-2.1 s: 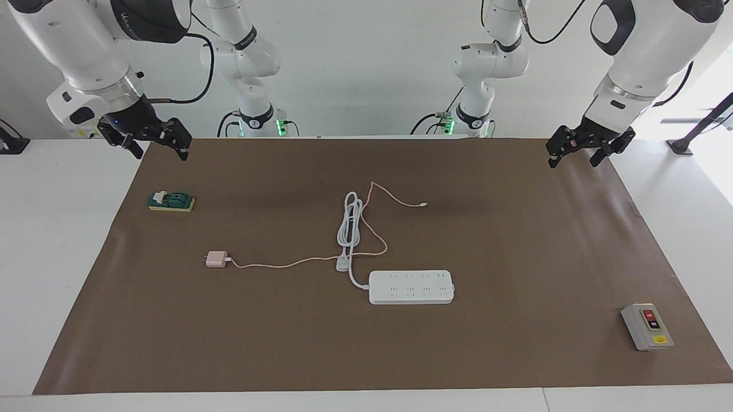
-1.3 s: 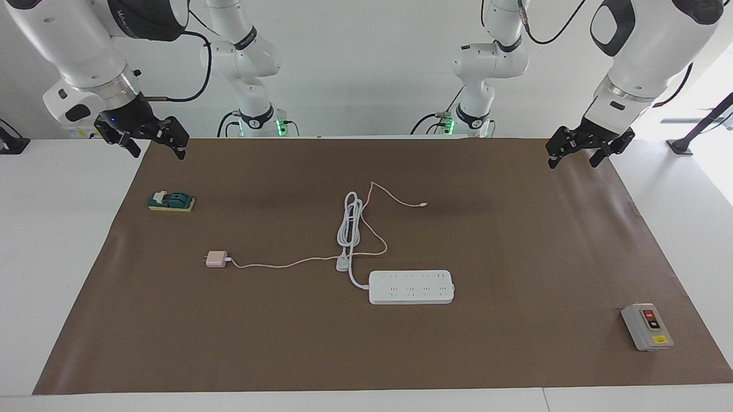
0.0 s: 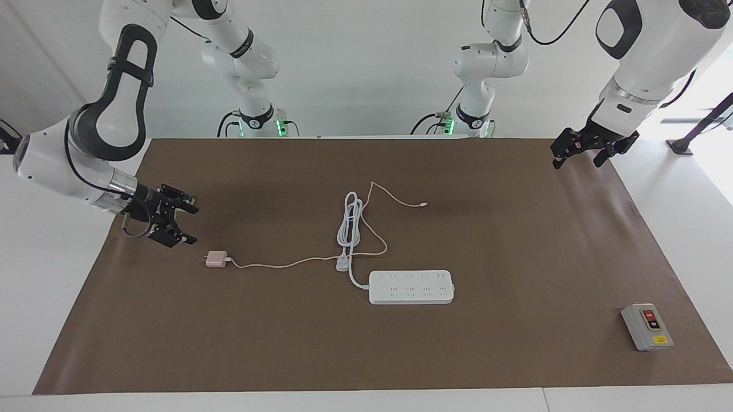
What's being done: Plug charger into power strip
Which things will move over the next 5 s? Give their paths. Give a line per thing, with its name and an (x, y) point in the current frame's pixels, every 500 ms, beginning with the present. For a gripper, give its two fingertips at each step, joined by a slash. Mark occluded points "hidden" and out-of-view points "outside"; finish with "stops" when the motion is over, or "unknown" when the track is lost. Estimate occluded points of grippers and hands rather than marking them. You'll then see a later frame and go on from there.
pink charger with cable: (216, 259) (216, 259) (216, 259) (217, 259) (221, 264) (246, 263) (300, 252) (365, 241) (407, 232) (413, 237) (417, 238)
robot's left gripper: (558, 165)/(596, 162) (563, 165)/(601, 162) (566, 164)/(604, 161) (542, 175)/(578, 176) (479, 198)/(505, 207) (458, 230)/(471, 247) (450, 232)/(458, 250) (440, 237)/(443, 256) (435, 234)/(432, 253) stops
robot's right gripper: (196, 213)/(195, 240) (207, 236)/(201, 264) (217, 247)/(210, 275) (220, 249)/(214, 275) (221, 258)/(217, 273) (243, 259)/(241, 274) (299, 245)/(299, 261) (366, 234)/(367, 250) (403, 227)/(405, 242) (408, 232)/(411, 247) (413, 233)/(416, 249)

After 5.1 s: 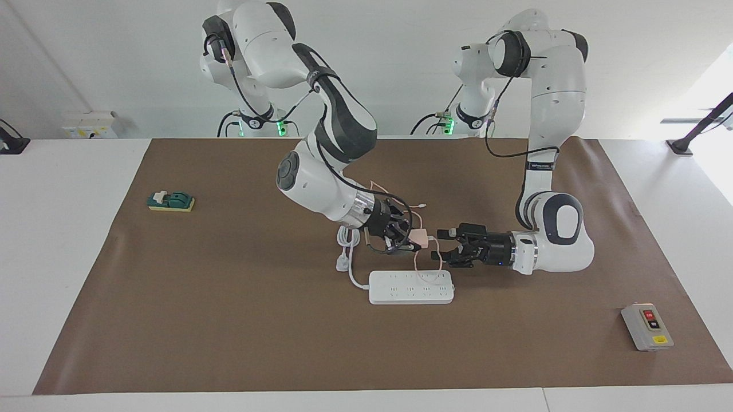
pink charger with cable: (418, 238) (419, 237) (419, 237) (419, 237) (419, 237) (424, 239) (460, 249) (492, 227) (505, 231) (514, 233) (527, 230)
robot's left gripper: (440, 235)/(434, 255) (436, 227)/(431, 247) (436, 224)/(430, 245) (431, 227)/(426, 248) (426, 232)/(423, 245) (425, 237)/(424, 245) (461, 251)/(465, 255) (491, 227)/(501, 230) (508, 231)/(519, 233) (511, 232)/(522, 234) (524, 229)/(536, 230)
robot's right gripper: (413, 233)/(417, 248) (414, 232)/(418, 248) (415, 232)/(418, 248) (415, 232)/(418, 248) (415, 232)/(418, 248) (416, 231)/(419, 248) (402, 229)/(405, 262) (324, 235)/(319, 272) (261, 223)/(268, 253) (193, 217)/(221, 232) (149, 204)/(188, 206)

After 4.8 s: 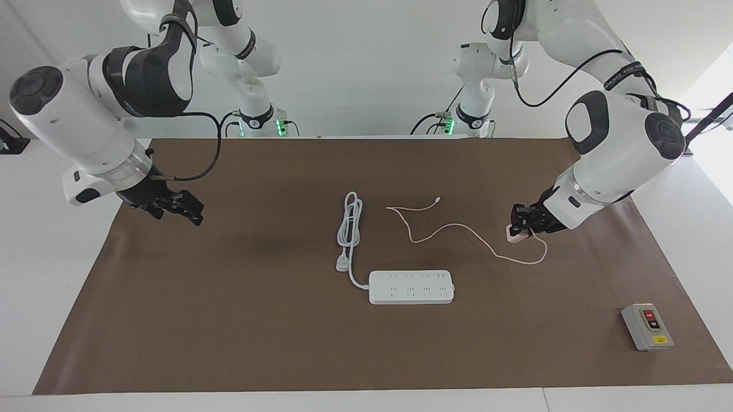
pink charger with cable: (517, 233) (540, 224) (541, 210) (551, 202) (543, 211) (511, 231) (491, 250) (466, 272) (457, 281) (452, 277) (447, 274)
robot's left gripper: (514, 232)/(526, 234) (537, 223)/(550, 224) (539, 208)/(552, 208) (549, 199)/(562, 199) (546, 211)/(558, 208) (512, 234)/(521, 228) (498, 255)/(501, 244) (474, 282)/(472, 271) (459, 289)/(456, 278) (456, 283)/(453, 272) (451, 279)/(448, 269)
robot's right gripper: (161, 215)/(198, 220) (143, 175)/(183, 176) (145, 147)/(186, 149) (142, 150)/(183, 152) (138, 156)/(179, 158) (138, 154)/(180, 157) (142, 151)/(183, 153) (141, 150)/(182, 152) (149, 150)/(190, 151) stops

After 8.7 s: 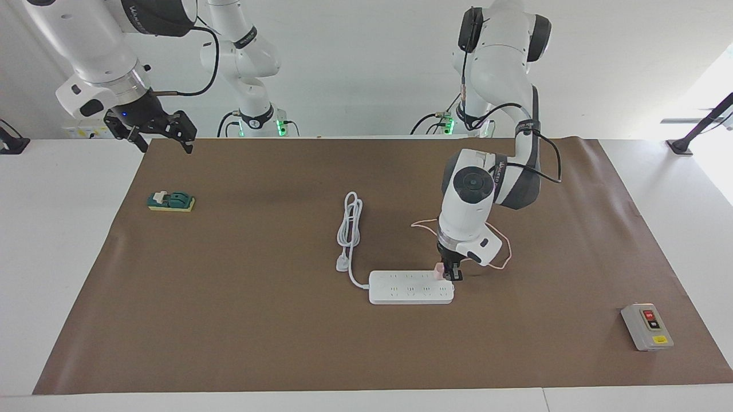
robot's left gripper: (448, 276)/(446, 266) (448, 278)/(446, 268) (448, 279)/(446, 266) (451, 286)/(445, 256) (451, 286)/(445, 256) (452, 287)/(446, 256) (452, 287)/(446, 256) (454, 288)/(452, 257) (455, 288)/(454, 257) (455, 288)/(454, 257) (487, 281)/(482, 249)

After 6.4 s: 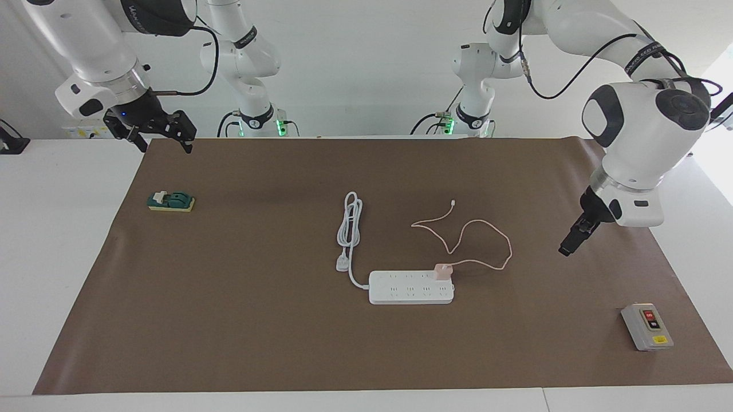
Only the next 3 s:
robot's left gripper: (566, 251)/(584, 227) (586, 216)/(616, 202) (587, 184)/(620, 173) (577, 179)/(609, 168) (558, 164)/(594, 159) (547, 160)/(584, 156) (543, 151)/(581, 149)

